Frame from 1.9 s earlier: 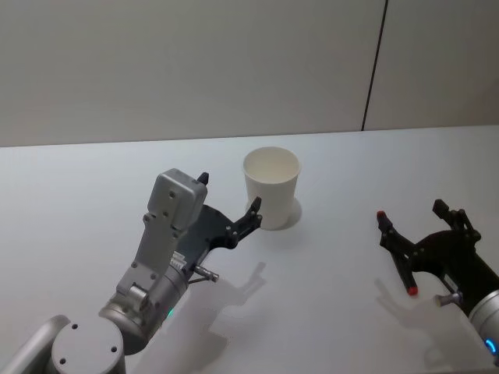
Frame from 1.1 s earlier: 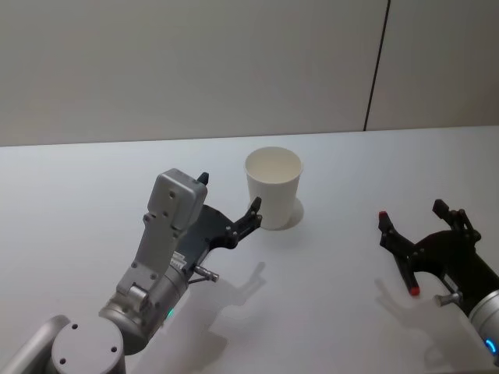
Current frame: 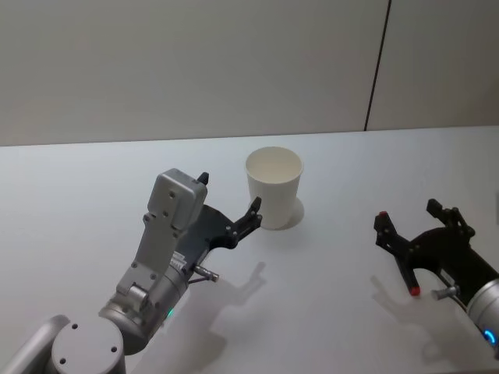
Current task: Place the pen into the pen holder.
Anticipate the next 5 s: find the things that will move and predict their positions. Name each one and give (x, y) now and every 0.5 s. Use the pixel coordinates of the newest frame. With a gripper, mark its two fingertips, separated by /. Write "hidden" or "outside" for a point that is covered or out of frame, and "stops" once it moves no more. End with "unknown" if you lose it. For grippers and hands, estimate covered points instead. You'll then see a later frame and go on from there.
black marker with red ends: (398, 253) (398, 253) (398, 253) (398, 253) (398, 253) (398, 253) (398, 253) (399, 253) (402, 251) (404, 242) (403, 221)
robot's right gripper: (378, 223)/(429, 206) (372, 224)/(420, 207) (373, 226)/(418, 211) (378, 229)/(423, 216) (370, 227)/(413, 215) (365, 224)/(408, 211) (365, 226)/(406, 213) (372, 228)/(395, 221) (382, 227)/(390, 225) (384, 218)/(392, 216) (383, 196)/(391, 193)

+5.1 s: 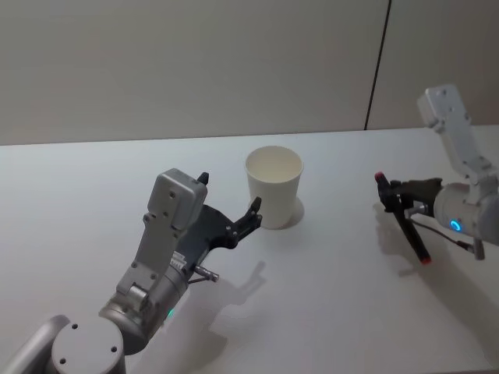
black marker with red ends: (402, 218) (398, 189) (390, 156) (380, 117) (373, 88) (351, 88) (317, 106) (290, 119) (281, 124) (277, 127) (273, 138)
robot's right gripper: (383, 191)/(391, 188) (379, 161)/(388, 158) (372, 126)/(382, 121) (363, 86)/(373, 81) (356, 54)/(367, 48) (336, 51)/(347, 44) (291, 78)/(301, 72) (265, 92)/(274, 85) (259, 97)/(268, 91) (255, 99)/(264, 92) (247, 100)/(259, 91)

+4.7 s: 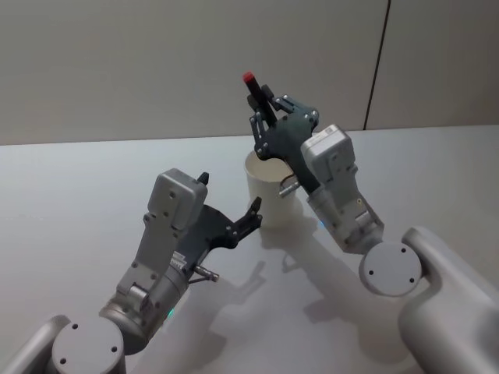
black marker with red ends: (274, 127) (271, 147) (273, 168) (280, 182) stops
robot's left gripper: (205, 180)/(254, 205) (205, 180)/(254, 205) (205, 180)/(254, 205) (205, 180)/(254, 205) (205, 180)/(254, 205) (205, 180)/(254, 205) (205, 180)/(254, 205) (205, 180)/(254, 205) (205, 180)/(254, 205) (205, 180)/(254, 205) (193, 184)/(243, 207)
robot's right gripper: (252, 99)/(261, 93) (239, 103)/(261, 87) (228, 112)/(271, 81) (232, 118)/(280, 83) (259, 116)/(309, 82) (300, 120)/(352, 89) (348, 139)/(400, 111) (378, 167)/(429, 140) (384, 187)/(433, 160) (386, 194)/(434, 168) (386, 196)/(434, 170)

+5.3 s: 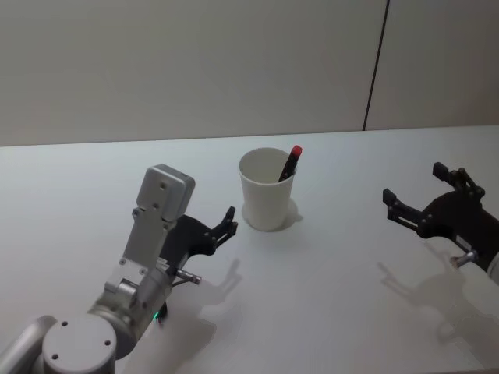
black pen with silver tip: (157, 281) (157, 281) (157, 281) (157, 281) (157, 281) (158, 281) (159, 282) (160, 281) (162, 279) (167, 246) (173, 213)
robot's left gripper: (178, 194)/(228, 215) (156, 211)/(208, 227) (143, 230)/(195, 241) (128, 256)/(182, 264) (127, 273)/(181, 280) (133, 281)/(179, 287) (149, 294)/(170, 296) (154, 299)/(164, 300) (151, 295)/(161, 296) (148, 263)/(158, 264) (154, 232)/(165, 234)

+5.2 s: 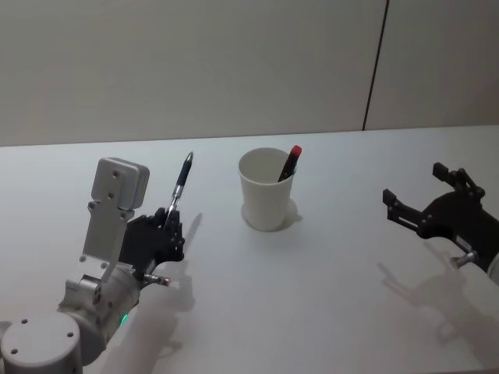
black pen with silver tip: (175, 199) (210, 176) (245, 157) (280, 156) (305, 167) (323, 177) (333, 181) (337, 183) stops
robot's left gripper: (162, 218)/(172, 221) (192, 189)/(201, 193) (229, 175)/(237, 181) (260, 176)/(268, 183) (283, 186)/(290, 194) (301, 196)/(308, 205) (308, 199)/(315, 208) stops
robot's right gripper: (386, 197)/(434, 171) (386, 197)/(434, 171) (386, 197)/(434, 171) (386, 197)/(434, 171) (386, 197)/(434, 171) (386, 197)/(434, 171) (386, 197)/(434, 171) (386, 197)/(434, 170) (386, 200)/(432, 172) (377, 209)/(417, 179) (374, 213)/(406, 180)

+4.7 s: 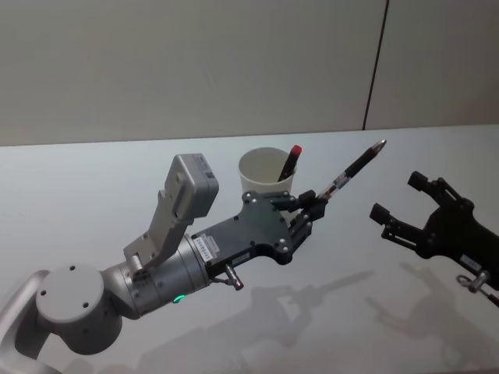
robot's left gripper: (312, 201)/(318, 210) (312, 201)/(318, 210) (312, 201)/(318, 210) (312, 201)/(318, 210) (312, 201)/(318, 210) (312, 201)/(318, 210) (312, 201)/(318, 210) (312, 201)/(318, 210) (312, 201)/(318, 210) (312, 201)/(318, 210) (307, 191)/(328, 218)
robot's right gripper: (374, 212)/(411, 180) (376, 210)/(406, 178) (379, 196)/(403, 171) (359, 193)/(379, 171) (339, 192)/(355, 171) (339, 184)/(352, 162) (348, 177)/(358, 155) (350, 168)/(356, 154) (354, 162)/(355, 158) stops

